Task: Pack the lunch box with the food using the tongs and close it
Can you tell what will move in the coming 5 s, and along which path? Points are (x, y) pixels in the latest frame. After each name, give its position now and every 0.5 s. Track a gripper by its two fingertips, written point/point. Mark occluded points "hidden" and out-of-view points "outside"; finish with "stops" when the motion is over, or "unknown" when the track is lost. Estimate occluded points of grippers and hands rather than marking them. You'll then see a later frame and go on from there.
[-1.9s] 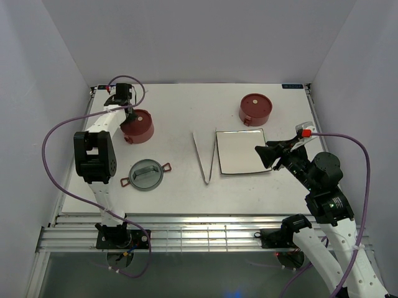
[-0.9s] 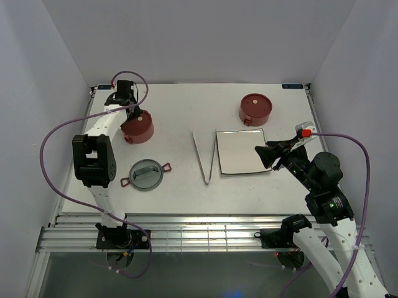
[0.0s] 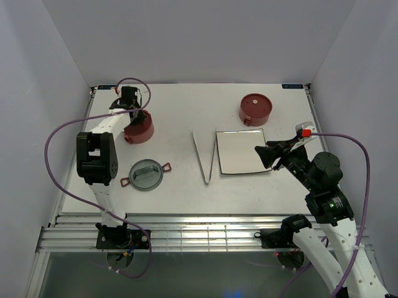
dark red lunch container: (137, 126) (137, 126) (137, 126) (137, 126) (137, 126) (140, 125) (141, 124) (141, 124) (156, 119) (166, 120) (171, 120)
robot's left gripper: (141, 121)/(141, 121) (140, 120)/(140, 120) (140, 115)/(140, 115) (142, 121)/(142, 121) (119, 125)/(128, 120) (114, 134)/(123, 127) (115, 130)/(123, 122) (126, 131)/(131, 126) (140, 118)/(142, 117) (146, 117)/(147, 116) (158, 116)/(159, 116)
robot's right gripper: (256, 146)/(266, 142) (256, 146)/(266, 142) (256, 146)/(266, 142) (256, 146)/(266, 142) (255, 146)/(266, 142) (255, 147)/(265, 142) (255, 147)/(265, 142) (252, 147)/(262, 142) (242, 138)/(252, 136) (212, 118)/(221, 117) (195, 117)/(203, 115)

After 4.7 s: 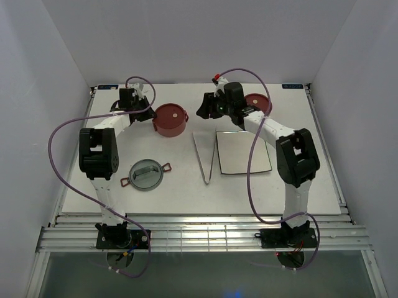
robot's left gripper: (155, 116)/(156, 116) (158, 116)/(159, 116) (158, 116)/(159, 116) (158, 116)/(159, 116) (153, 118)/(160, 115) (141, 132)/(149, 128) (149, 127)/(156, 124) (145, 133)/(150, 129) (151, 133)/(156, 130) (154, 133)/(158, 130) (155, 132)/(159, 129)
robot's right gripper: (197, 113)/(206, 111) (193, 118)/(201, 115) (190, 123)/(197, 120) (189, 119)/(195, 118) (190, 118)/(190, 118) (189, 120)/(189, 120) stops

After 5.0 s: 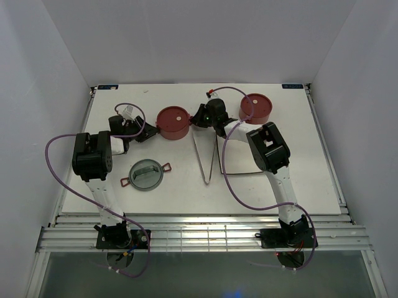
dark red lunch container: (256, 109) (256, 109) (256, 109) (256, 109) (256, 109) (256, 109) (256, 109) (256, 109) (253, 106) (238, 102) (229, 102)
robot's left gripper: (155, 132)/(159, 129) (150, 130)/(153, 126) (144, 129)/(148, 125) (139, 114)/(148, 107) (167, 128)/(184, 123) (180, 146)/(201, 148) (189, 152)/(209, 155) (188, 150)/(207, 153) (186, 150)/(205, 153) (180, 148)/(200, 150) (174, 146)/(195, 147)
robot's right gripper: (191, 121)/(192, 121) (191, 121)/(192, 121) (191, 122)/(192, 122) (200, 112)/(208, 112) (243, 85)/(257, 88) (271, 96)/(282, 102) (268, 102)/(277, 106) (268, 108)/(274, 111) (269, 104)/(269, 105) (253, 100)/(254, 100) (241, 97)/(242, 97)

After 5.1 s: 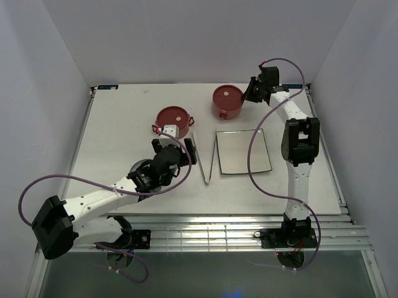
dark red lunch container: (228, 102) (214, 117) (199, 148) (186, 178) (179, 186) (177, 184) (177, 184) (177, 184) (177, 184) (173, 182) (172, 173)
grey lid with red clips: (146, 174) (146, 174) (146, 174) (146, 174) (144, 174) (144, 174) (144, 174) (144, 174) (144, 174) (141, 169) (138, 161)
robot's left gripper: (173, 147)/(194, 147) (172, 129)/(194, 127) (151, 128)/(174, 126) (152, 132)/(175, 131) (145, 120)/(168, 116) (126, 98)/(144, 87) (142, 141)/(157, 131) (145, 161)/(158, 152) (143, 171)/(156, 160) (138, 170)/(150, 157) (123, 156)/(133, 142)
robot's right gripper: (242, 97)/(243, 98) (239, 92)/(240, 92) (207, 138)/(208, 138) (189, 166)/(189, 165) (179, 167)/(180, 164) (182, 161)/(188, 155) (185, 164)/(194, 160) (191, 172)/(196, 170) (189, 173)/(193, 171) (185, 168)/(186, 167) (177, 156)/(178, 155)

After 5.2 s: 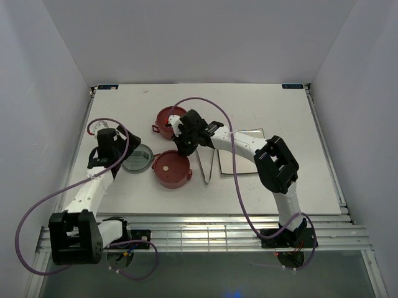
dark red lunch container: (173, 123) (173, 123) (173, 123) (173, 123) (173, 123) (173, 123) (173, 123) (174, 122) (176, 121) (176, 120) (176, 116)
robot's left gripper: (126, 151)/(138, 139) (146, 166)/(146, 166) (155, 175)/(155, 175) (156, 174)/(156, 174) (137, 133)/(143, 127) (151, 127)/(159, 120) (154, 124)/(163, 119) (157, 123)/(162, 119) (159, 121)/(162, 119) (160, 122)/(163, 119) (159, 115)/(162, 113)
robot's right gripper: (179, 153)/(180, 153) (182, 158)/(183, 158) (182, 159)/(182, 159) (181, 160)/(181, 159) (180, 145)/(187, 140) (188, 108)/(197, 106) (183, 113)/(192, 111) (184, 118)/(192, 117) (187, 116)/(191, 115) (188, 115)/(192, 115) (190, 109)/(193, 109)

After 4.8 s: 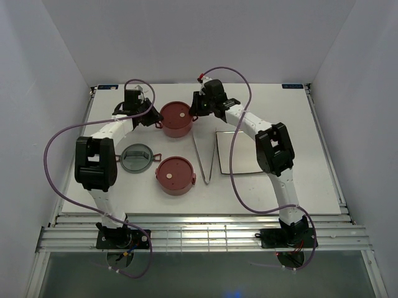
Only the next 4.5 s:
dark red lunch container: (177, 119) (178, 117) (173, 131) (172, 152) (172, 164) (174, 165) (175, 167) (174, 169) stops
robot's left gripper: (160, 119)/(163, 117) (160, 116)/(163, 114) (155, 127)/(158, 124) (153, 151)/(156, 148) (154, 159)/(157, 157) (157, 160)/(160, 158) (155, 161)/(158, 159) (154, 164)/(157, 162) (153, 157)/(159, 153) (152, 154)/(159, 149)
robot's right gripper: (189, 113)/(192, 112) (191, 111)/(194, 111) (188, 125)/(192, 125) (188, 152)/(192, 151) (188, 164)/(192, 163) (191, 165)/(195, 165) (190, 166)/(194, 165) (190, 167)/(194, 167) (186, 174)/(194, 172) (188, 173)/(197, 170)

